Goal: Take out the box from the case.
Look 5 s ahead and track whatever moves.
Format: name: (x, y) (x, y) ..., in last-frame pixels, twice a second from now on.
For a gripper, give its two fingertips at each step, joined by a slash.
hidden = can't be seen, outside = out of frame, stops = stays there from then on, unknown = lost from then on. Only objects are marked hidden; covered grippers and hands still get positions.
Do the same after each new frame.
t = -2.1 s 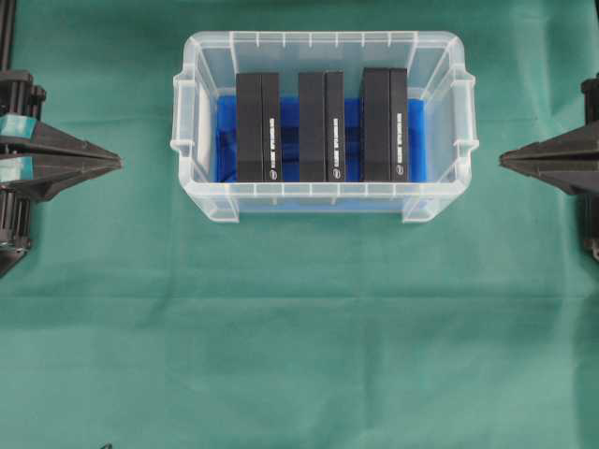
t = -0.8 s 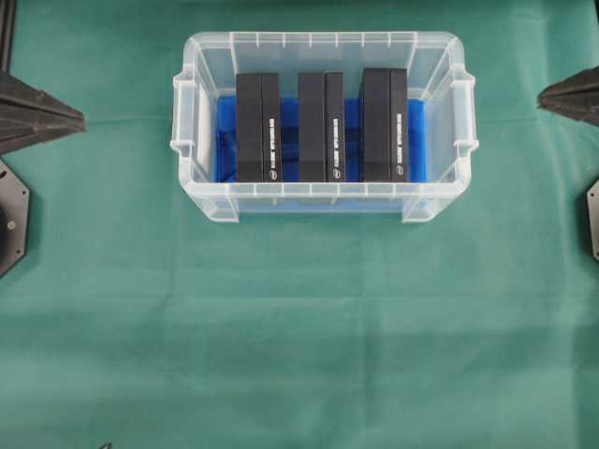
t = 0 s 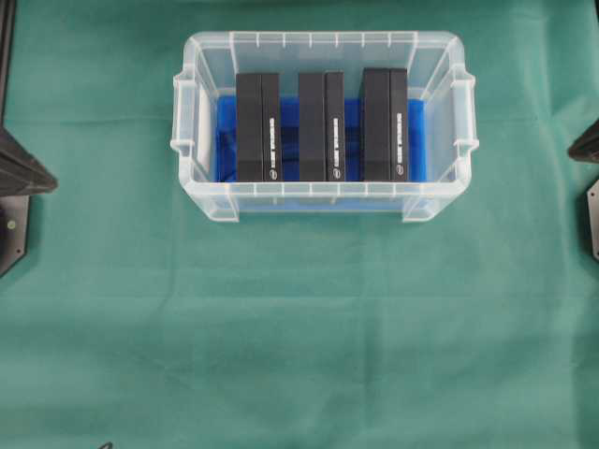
robot's left gripper: (51, 178)/(50, 180) (16, 192)/(16, 194) (11, 193)/(12, 194) outside outside outside outside outside/(36, 92) outside/(39, 91) outside/(40, 91) outside/(50, 77)
robot's right gripper: (574, 156)/(574, 152) outside outside outside outside (593, 62)/(597, 61) (588, 62)/(597, 62) (557, 66)/outside (558, 64)/outside (554, 64)/outside (492, 58)/(569, 59)

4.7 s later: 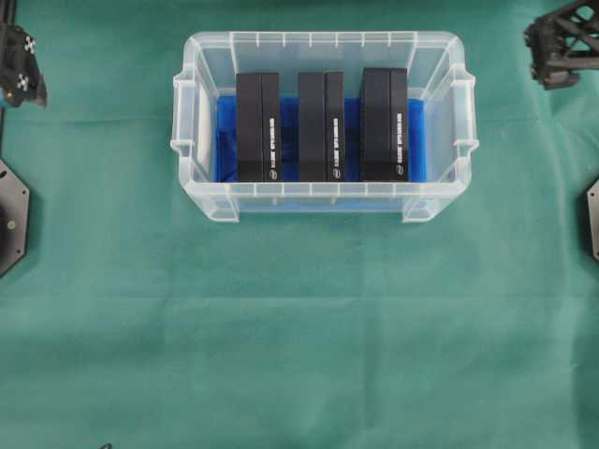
robot's left gripper: outside/(43, 88) outside/(51, 77) outside/(51, 76) outside/(55, 74) outside/(58, 71) stops
robot's right gripper: (540, 65)/outside (461, 57)/(537, 57) (373, 61)/(448, 64) (301, 74)/(376, 74) (280, 75)/(355, 75) (276, 75)/(350, 75) (275, 76)/(349, 76) (274, 80)/(348, 80) (275, 87)/(349, 87) (277, 93)/(350, 96) (283, 102)/(354, 105)

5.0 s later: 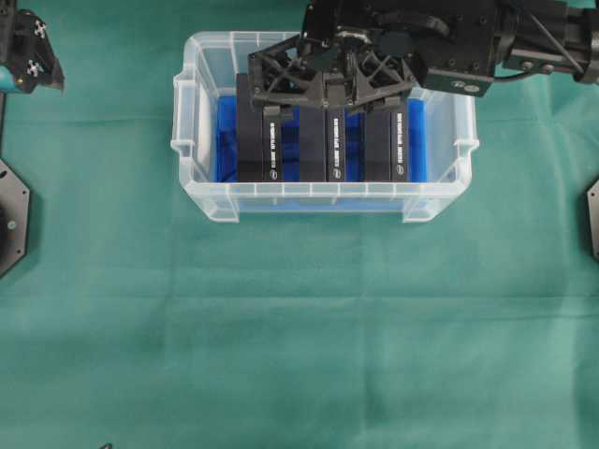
black rectangular box: (321, 129) (321, 129) (321, 129) (321, 129) (323, 129) (327, 126) (329, 115) (333, 91) (337, 80) stops
robot's right gripper: (283, 102)/(354, 105) (286, 119)/(353, 121) (290, 123)/(354, 126) (291, 127)/(354, 129) (299, 131)/(344, 137) (304, 129)/(350, 134) (298, 101)/(349, 109) (303, 64)/(361, 74) (305, 49)/(366, 60) stops

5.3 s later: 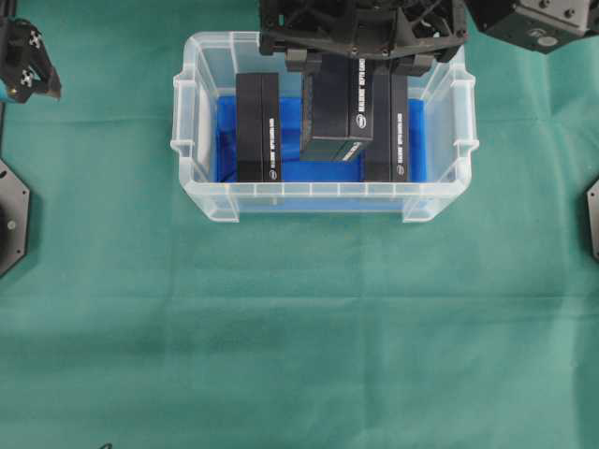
black rectangular box: (338, 82) (338, 90) (331, 153) (337, 258) (346, 326) (348, 320) (358, 313) (348, 306) (338, 299) stops
robot's right gripper: (305, 53)/(367, 64) (304, 61)/(365, 70) (295, 139)/(358, 145) (303, 246)/(368, 251) (310, 317)/(375, 321) (311, 309)/(375, 313) (322, 302)/(379, 305) (321, 288)/(370, 290) (316, 292)/(363, 294) (315, 294)/(362, 296) (305, 294)/(371, 297)

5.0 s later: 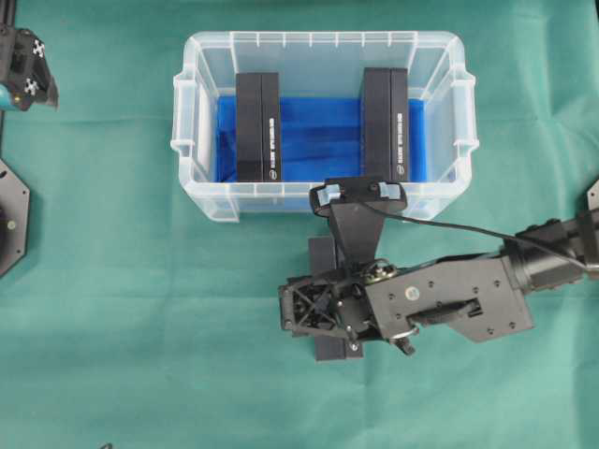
robot's left gripper: outside/(56, 90) outside/(53, 90) outside/(51, 91) outside/(49, 91) outside/(49, 89) outside/(51, 103) outside/(43, 109) outside/(44, 109) outside/(69, 106) (77, 100)/(152, 103) (162, 89)/(238, 93)
robot's right gripper: (305, 294)/(370, 297) (298, 263)/(373, 265) (296, 253)/(374, 255) (342, 269)/(422, 266) (480, 267)/(560, 265) (510, 244)/(589, 242) (518, 137)/(595, 136) (519, 95)/(595, 95) (518, 95)/(594, 96) (519, 94)/(595, 93) (508, 89)/(582, 88)

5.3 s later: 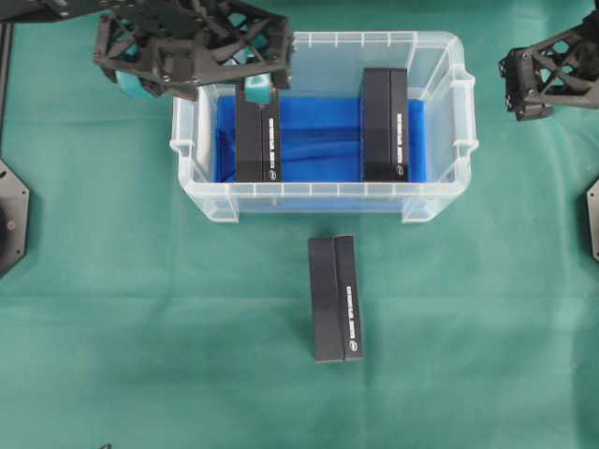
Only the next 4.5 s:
robot's left gripper: (192, 85)/(268, 89) (216, 82)/(293, 86) (218, 84)/(294, 88) (218, 84)/(294, 88) (217, 84)/(294, 88) (215, 102)/(287, 108) (219, 126)/(285, 128) (225, 137)/(288, 138) (226, 138)/(286, 139) (223, 142)/(283, 143)
robot's right gripper: (508, 88)/(582, 87) (508, 90)/(582, 89) (508, 90)/(583, 88) (508, 90)/(582, 88) (508, 90)/(582, 88) (509, 92)/(583, 89) (507, 94)/(581, 90) (505, 95)/(578, 92) (501, 95)/(573, 91) (495, 95)/(567, 91)

